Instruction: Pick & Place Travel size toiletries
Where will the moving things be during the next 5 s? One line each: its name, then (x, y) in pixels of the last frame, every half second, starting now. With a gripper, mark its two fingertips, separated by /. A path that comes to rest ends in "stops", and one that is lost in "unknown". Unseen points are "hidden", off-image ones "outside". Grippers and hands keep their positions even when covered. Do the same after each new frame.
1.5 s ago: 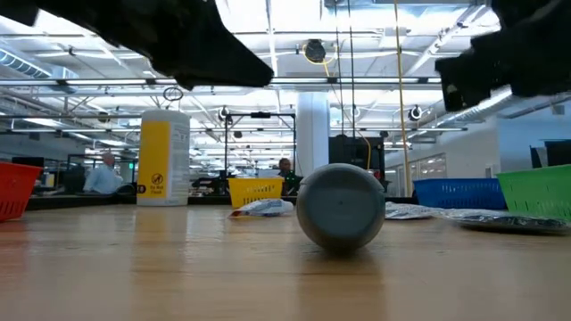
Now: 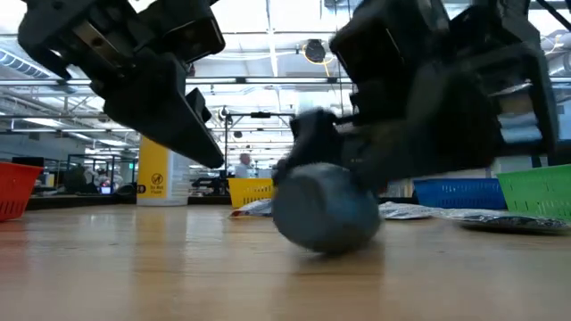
gray bottle: (328, 208) (338, 190) (385, 140) (443, 141) (449, 173) hidden hidden hidden hidden hidden hidden
black item in clear plastic bag: (510, 221) (510, 221) (510, 221) (510, 221) (510, 221) (510, 221) (510, 221) (510, 221) (503, 219) (509, 216) (480, 197)
green plastic basket: (544, 193) (544, 193) (544, 193) (544, 193) (544, 193) (544, 193) (544, 193) (544, 193) (544, 193) (535, 193) (531, 193)
robot's left gripper: (221, 163)/(217, 159) (230, 166)/(227, 163) (238, 163)/(236, 162) (248, 154)/(247, 153) (248, 154)/(247, 153) (249, 153)/(248, 151) (258, 146)/(259, 145) (330, 148)/(331, 147) (370, 168)/(372, 167) (370, 167)/(372, 166) (381, 147)/(385, 143)
robot's right gripper: (331, 191)/(266, 192) (335, 251)/(294, 240) (404, 139)/(394, 138) (449, 153)/(452, 146) (470, 182)/(467, 171) (459, 161)/(462, 147) (395, 115)/(388, 117) (532, 163)/(476, 160) (460, 217)/(459, 217) (458, 218)/(458, 218) (415, 152)/(415, 152)

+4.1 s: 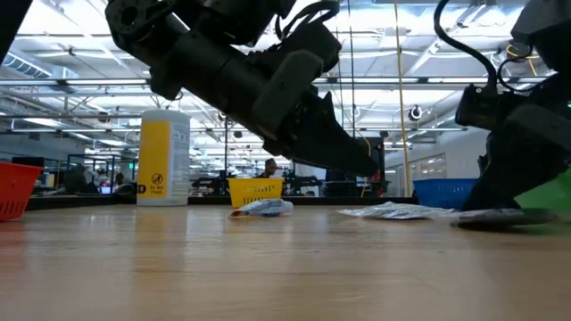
black item in clear plastic bag: (501, 218) (510, 215) (472, 192) (434, 169) (396, 146) (315, 123) (267, 130) (266, 164) (262, 167) (260, 169) hidden
green plastic basket: (544, 193) (533, 193) (531, 193) stops
robot's left gripper: (369, 169)/(371, 168) (370, 167)/(372, 166) (381, 146)/(389, 138) (382, 134)/(400, 107) (379, 143)/(385, 139) (293, 101)/(294, 100) (253, 149)/(257, 147) (260, 163)/(264, 161) (251, 162)/(265, 151) (242, 159)/(252, 154) (267, 183)/(270, 182)
robot's right gripper: (462, 224)/(462, 225) (455, 210)/(454, 210) (411, 145)/(411, 145) (394, 115)/(394, 115) (385, 108)/(385, 108) (428, 53)/(418, 64) (427, 81)/(419, 89) (427, 82)/(419, 89) (427, 81)/(419, 89) (420, 85)/(414, 92) (422, 86)/(415, 94)

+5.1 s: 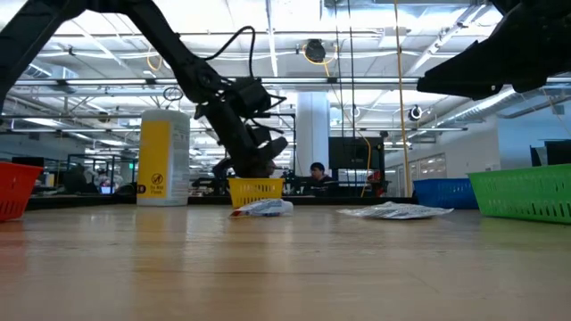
small toothpaste tube: (262, 209) (262, 209) (262, 209) (262, 209) (262, 209) (280, 198) (299, 179) (321, 139) (317, 144) (329, 166) (362, 163)
robot's left gripper: (269, 190)/(269, 190) (271, 146)/(272, 145) (288, 112)/(289, 112) (285, 150)/(294, 147) (272, 189)/(291, 187) (276, 202)/(282, 202) (317, 167)/(318, 166) (338, 122)/(338, 119) (336, 126)/(336, 123) (333, 131)/(334, 113) (303, 102)/(302, 73)
robot's right gripper: (422, 87)/(415, 95) (423, 91)/(416, 98) (447, 27)/(432, 39) (420, 66)/(410, 73) (418, 85)/(408, 91) (423, 101)/(413, 105) (456, 140)/(433, 140) (378, 147)/(358, 127) (341, 172)/(328, 140) (336, 163)/(332, 154) (362, 188)/(357, 179)

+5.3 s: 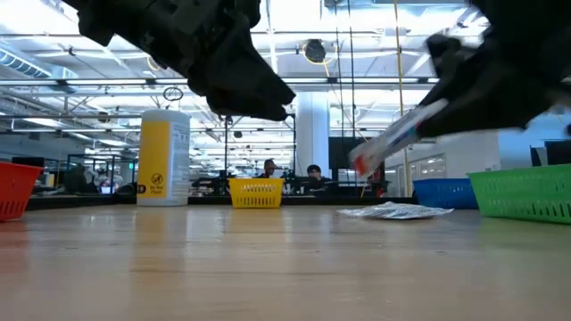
small toothpaste tube: (397, 136) (544, 94) hidden hidden hidden hidden hidden hidden hidden hidden hidden
crinkled clear bag with dark item: (394, 211) (394, 211) (394, 211) (394, 211) (394, 211) (394, 211) (392, 213) (395, 213) (401, 213) (395, 206) (357, 189)
robot's left gripper: (288, 115)/(292, 99) (286, 123)/(291, 109) (285, 124)/(291, 110) (286, 121)/(293, 106) (276, 130)/(292, 115) (305, 157)/(320, 144) (310, 168)/(325, 157) (311, 160)/(329, 148) (312, 159)/(329, 148) (311, 160)/(328, 149) (327, 174)/(345, 157)
robot's right gripper: (409, 143)/(402, 138) (555, 90)/(545, 93) (541, 130)/(540, 129) (558, 187)/(553, 185) (526, 117)/(515, 132) (389, 153)/(392, 157) (385, 215)/(388, 216) (362, 176)/(362, 176) (360, 209)/(360, 207) (354, 206)/(354, 206) (334, 141)/(334, 141)

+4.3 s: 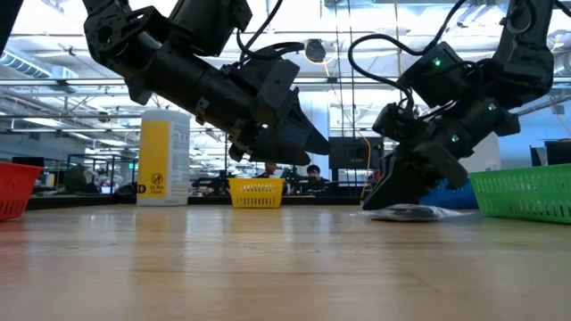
crinkled clear bag with dark item: (410, 213) (372, 196) (335, 178) (286, 151) (261, 152) hidden hidden hidden hidden hidden hidden
robot's left gripper: (312, 159)/(328, 149) (324, 163)/(342, 147) (330, 172)/(338, 166) (275, 125)/(277, 124) (256, 145)/(261, 142) (258, 153)/(268, 147) (255, 151)/(260, 149) (273, 179)/(273, 179) (268, 141)/(268, 141) (279, 146)/(279, 145) (292, 105)/(292, 105)
robot's right gripper: (360, 218)/(360, 217) (335, 149)/(335, 149) (334, 141)/(334, 141) (360, 114)/(360, 117) (374, 119)/(374, 121) (374, 119)/(374, 121) (373, 119)/(373, 122) (373, 120)/(373, 123) (374, 127)/(374, 130) (400, 132)/(398, 134) (448, 114)/(448, 114)

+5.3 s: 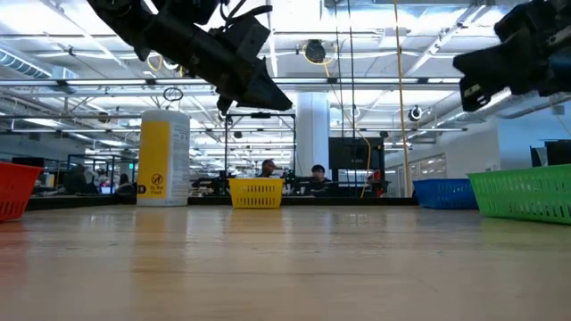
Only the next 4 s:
robot's left gripper: (291, 105)/(292, 104) (283, 80)/(283, 80) outside (212, 26)/(212, 23) (142, 28)/(140, 25) (127, 72)/(124, 70) stops

